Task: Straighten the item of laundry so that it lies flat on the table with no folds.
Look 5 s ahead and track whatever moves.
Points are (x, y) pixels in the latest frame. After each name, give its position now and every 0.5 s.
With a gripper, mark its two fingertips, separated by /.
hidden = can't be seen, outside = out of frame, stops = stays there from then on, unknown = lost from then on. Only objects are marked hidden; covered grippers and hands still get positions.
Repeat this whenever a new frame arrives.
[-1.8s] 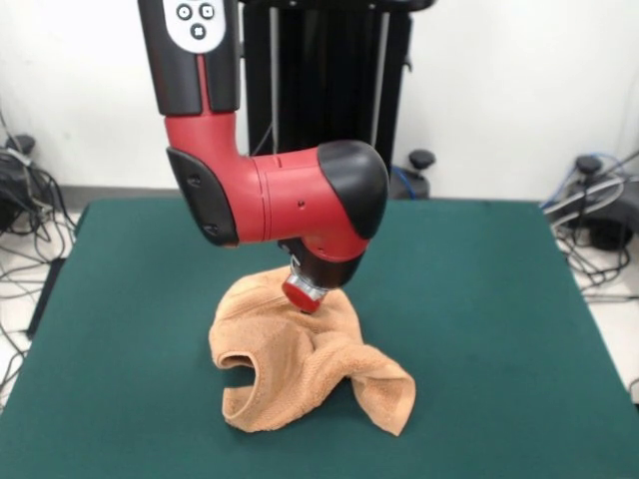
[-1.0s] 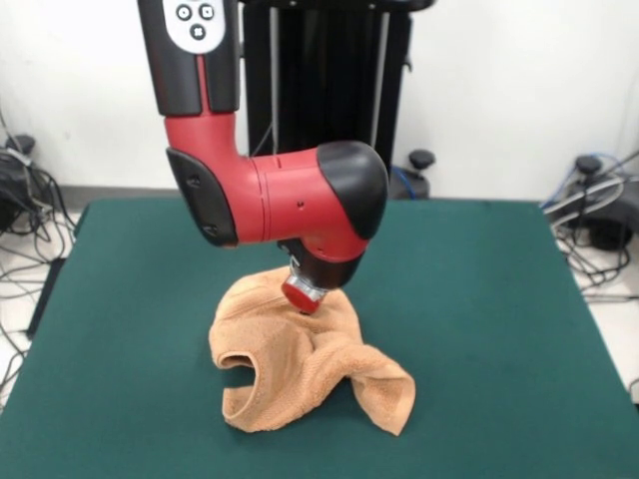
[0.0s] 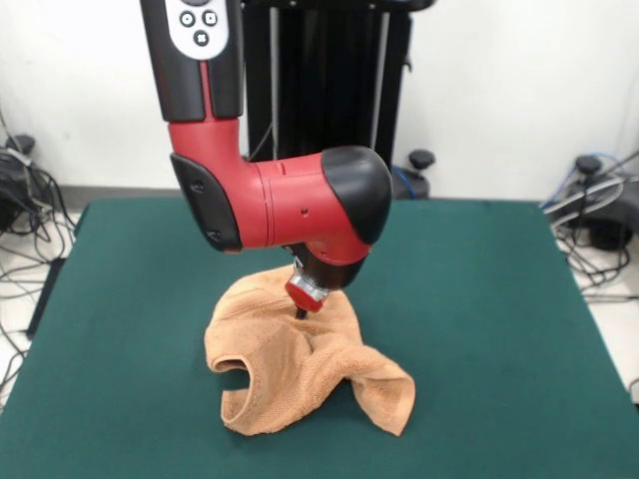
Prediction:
orange towel: (301, 353) (301, 353) (300, 354) (300, 354) (300, 354) (300, 354) (299, 354) (298, 354) (296, 354) (296, 358) (301, 380)
gripper: (323, 294)/(308, 314) (319, 301)/(306, 317) (309, 312)/(309, 312) (309, 312)/(309, 312) (323, 294)/(308, 315) (323, 294)/(307, 315) (324, 294)/(308, 314) (323, 293)/(307, 313) (315, 289)/(296, 309) (351, 341)/(329, 363) (381, 357)/(358, 379)

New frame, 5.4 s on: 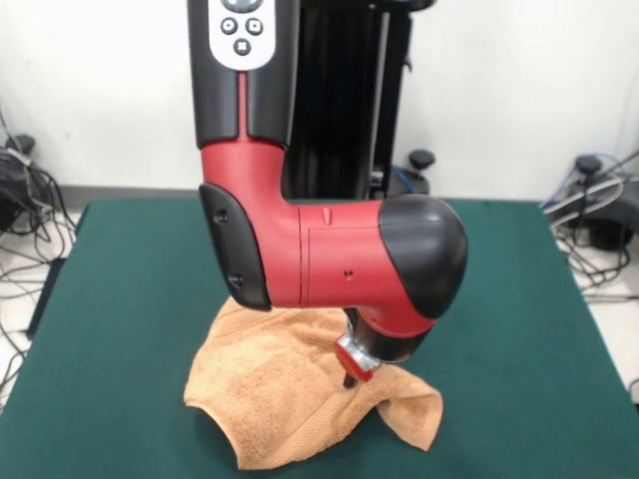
gripper: (383, 357)/(361, 379) (385, 361)/(363, 383) (389, 370)/(367, 392) (392, 380)/(371, 401) (392, 379)/(370, 400) (381, 387)/(377, 390) (380, 388)/(378, 389) (379, 384)/(378, 386) (377, 363)/(373, 367) (384, 338)/(358, 360) (380, 311)/(353, 332)

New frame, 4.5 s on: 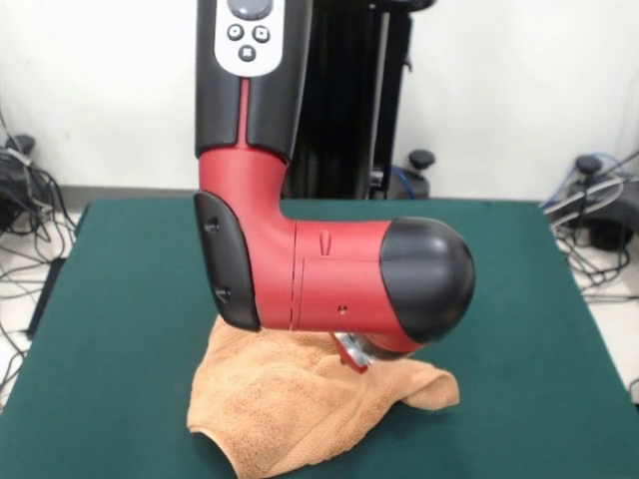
orange towel: (305, 384) (305, 384) (305, 384) (302, 384) (302, 384) (302, 384) (302, 382) (305, 374) (318, 341) (323, 310) (323, 304)
gripper: (383, 334)/(357, 355) (378, 308)/(351, 329) (358, 311)/(329, 332) (330, 398)/(303, 417) (330, 395)/(303, 414) (330, 395)/(302, 414) (328, 395)/(303, 414) (330, 391)/(308, 411) (350, 343)/(331, 362) (359, 298)/(341, 316) (359, 296)/(341, 314)

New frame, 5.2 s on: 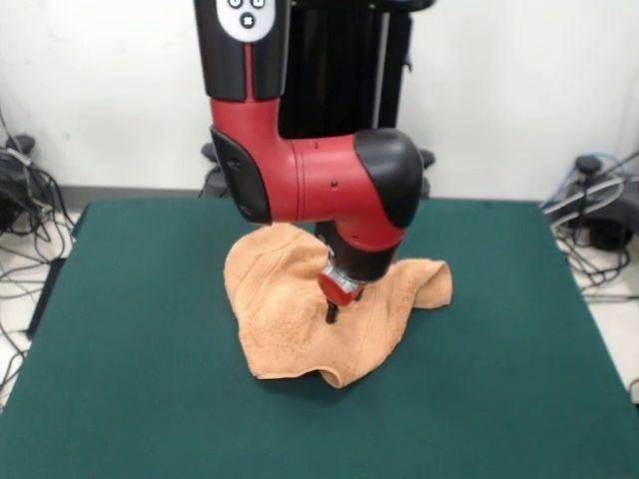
gripper: (358, 297)/(340, 315) (358, 297)/(341, 315) (370, 295)/(352, 314) (368, 286)/(345, 305) (353, 299)/(328, 317) (360, 312)/(336, 331) (382, 326)/(358, 346) (406, 332)/(383, 352) (418, 327)/(393, 347) (446, 265)/(418, 286) (502, 167)/(469, 187)

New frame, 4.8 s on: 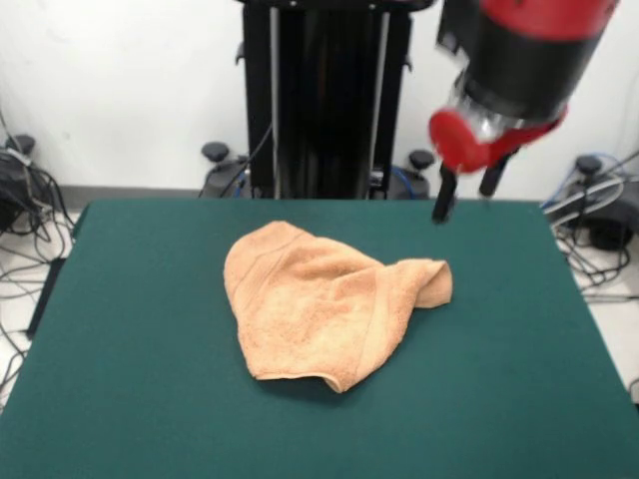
gripper: (489, 189)/(457, 210) (521, 138)/(486, 157) (492, 170)/(456, 189) (459, 263)/(424, 283) (448, 345)/(414, 366) (457, 357)/(421, 379) (467, 311)/(432, 331) (455, 355)/(421, 375) (438, 384)/(408, 403) (486, 305)/(459, 320) (509, 256)/(480, 268)

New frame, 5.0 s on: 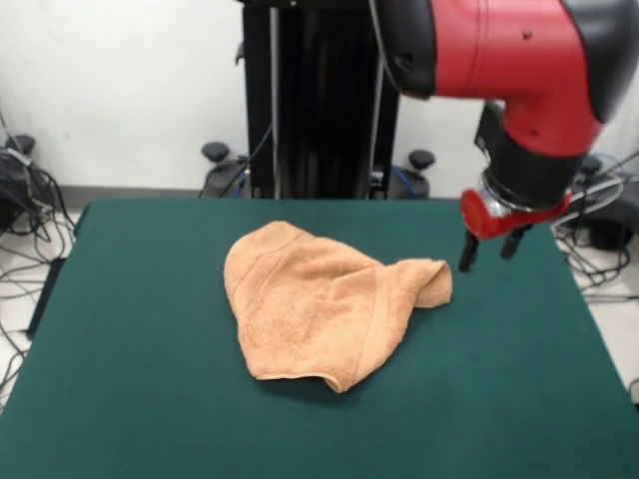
gripper: (509, 256)/(480, 268) (458, 236)/(427, 245) (436, 229)/(405, 237) (431, 231)/(401, 239) (434, 209)/(406, 217) (428, 196)/(401, 203) (423, 183)/(398, 190) (422, 181)/(398, 188) (417, 210)/(397, 217) (418, 197)/(397, 202) (417, 171)/(395, 175)

